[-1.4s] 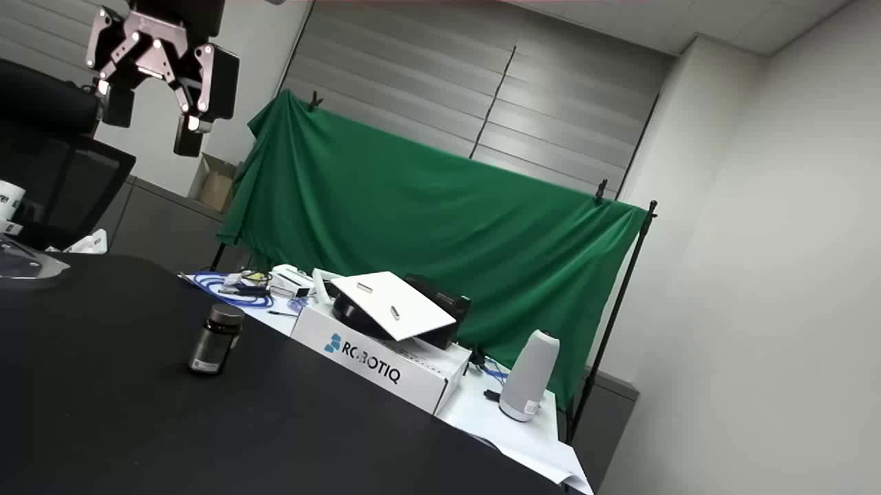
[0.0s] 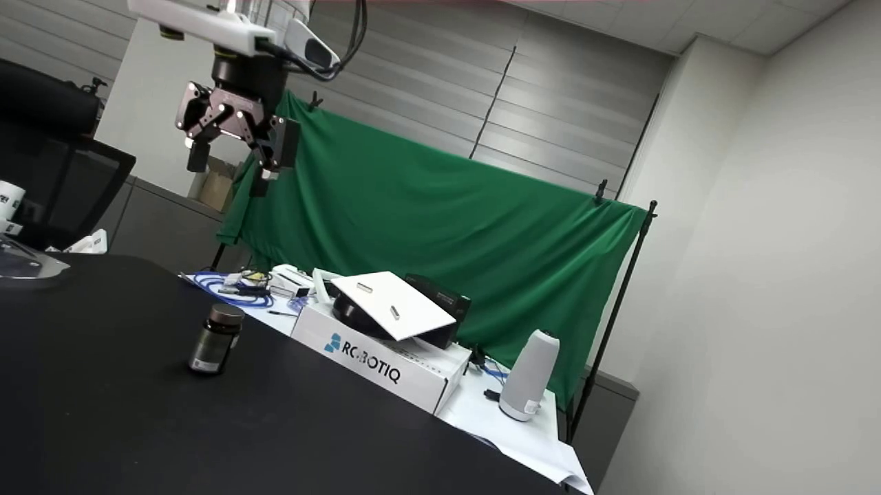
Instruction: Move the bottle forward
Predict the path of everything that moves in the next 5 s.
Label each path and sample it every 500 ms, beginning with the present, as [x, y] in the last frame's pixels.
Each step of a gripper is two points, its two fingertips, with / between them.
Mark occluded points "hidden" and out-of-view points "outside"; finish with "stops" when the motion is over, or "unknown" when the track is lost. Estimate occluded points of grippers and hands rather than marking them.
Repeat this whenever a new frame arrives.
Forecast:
dark pill bottle with brown cap: [216, 340] [216, 340] [216, 340] [216, 340] [216, 340] [216, 340] [216, 340] [216, 340] [218, 337] [232, 297] [205, 285]
gripper: [256, 196]/[200, 172] [257, 230]/[206, 211] [258, 238]/[208, 221] [267, 258]/[217, 241] [265, 299]/[217, 283] [248, 306]/[200, 290] [253, 311]/[205, 296] [250, 320]/[204, 305] [240, 326]/[210, 316] [256, 291]/[225, 281] [231, 273]/[195, 261]

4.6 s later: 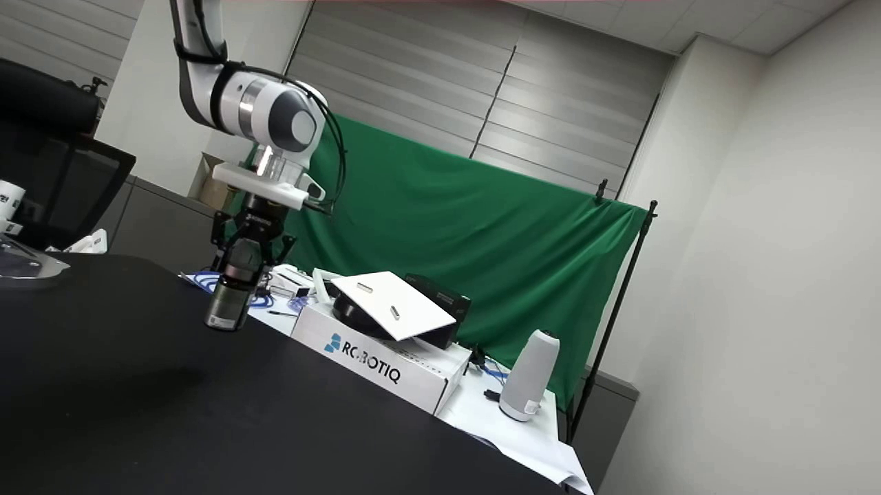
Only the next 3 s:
dark pill bottle with brown cap: [235, 287] [194, 293] [147, 341] [132, 391] [126, 416] [123, 425] [123, 426]
gripper: [255, 283]/[224, 273] [223, 274]/[184, 261] [177, 322]/[132, 307] [165, 367]/[123, 350] [155, 395]/[113, 378] [173, 381]/[115, 356] [202, 293]/[139, 270]

